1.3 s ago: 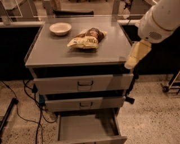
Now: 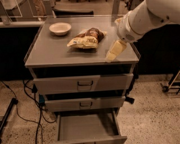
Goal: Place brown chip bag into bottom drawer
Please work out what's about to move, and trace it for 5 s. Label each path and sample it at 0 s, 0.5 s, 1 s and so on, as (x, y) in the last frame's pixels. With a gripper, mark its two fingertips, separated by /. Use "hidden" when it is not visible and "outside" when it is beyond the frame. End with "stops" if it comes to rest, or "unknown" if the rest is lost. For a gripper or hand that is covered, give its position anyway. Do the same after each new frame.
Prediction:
robot gripper: (108, 60)/(115, 22) (101, 57)/(109, 19) (96, 55)/(104, 18) (91, 54)/(98, 18) (88, 52)/(93, 21) (86, 48)/(89, 27) (87, 50)/(89, 29) (88, 53)/(90, 30) (88, 52)/(90, 34) (88, 48)/(88, 39) (88, 42)/(88, 37)

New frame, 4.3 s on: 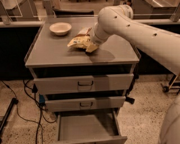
brown chip bag: (86, 38) (87, 38) (88, 38) (89, 38) (91, 39) (93, 43) (93, 45) (97, 47) (102, 50) (109, 59) (110, 70)
robot gripper: (87, 51)/(89, 38) (88, 43)/(88, 38) (88, 38)/(88, 34) (89, 39)/(89, 34) (93, 40)/(93, 35) (97, 41)/(97, 36) (100, 42)/(99, 37) (104, 42)/(104, 37) (111, 45)/(110, 39) (119, 52)/(118, 45) (120, 64)/(119, 57)

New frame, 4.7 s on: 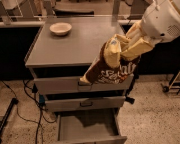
brown chip bag: (112, 62) (109, 75) (106, 88) (102, 99) (100, 106) (98, 114) (96, 116) (95, 118) (96, 120) (96, 123) (97, 125)
robot gripper: (122, 54)/(121, 47) (119, 69)/(118, 62) (116, 84)/(116, 78) (110, 94)/(110, 89) (108, 102)/(108, 97) (105, 110)/(105, 106) (103, 113)/(102, 109) (101, 116)/(101, 112) (101, 118)/(101, 114) (101, 121)/(101, 118) (102, 125)/(102, 121)

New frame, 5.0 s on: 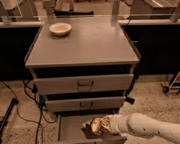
brown chip bag: (97, 125) (97, 126) (97, 126) (97, 124) (95, 122) (94, 122) (93, 121) (92, 120) (91, 118) (89, 118) (88, 118)
robot gripper: (102, 125)/(102, 121) (101, 125)/(101, 122) (101, 126)/(101, 122) (100, 124)/(101, 121) (98, 122)/(99, 119) (98, 121)/(99, 118) (97, 120)/(98, 118) (96, 119)/(97, 116) (94, 117)/(96, 115) (92, 117)/(94, 115) (91, 117)/(92, 115)

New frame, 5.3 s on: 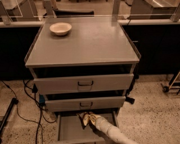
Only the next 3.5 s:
brown chip bag: (87, 118) (87, 119) (87, 120) (88, 120) (88, 121) (88, 121) (88, 122) (88, 123)
robot gripper: (89, 117)/(91, 115) (90, 118)/(92, 116) (91, 120)/(92, 117) (92, 121)/(93, 118) (92, 123)/(93, 120) (92, 123)/(93, 120) (92, 128)/(94, 115) (93, 132)/(96, 111)

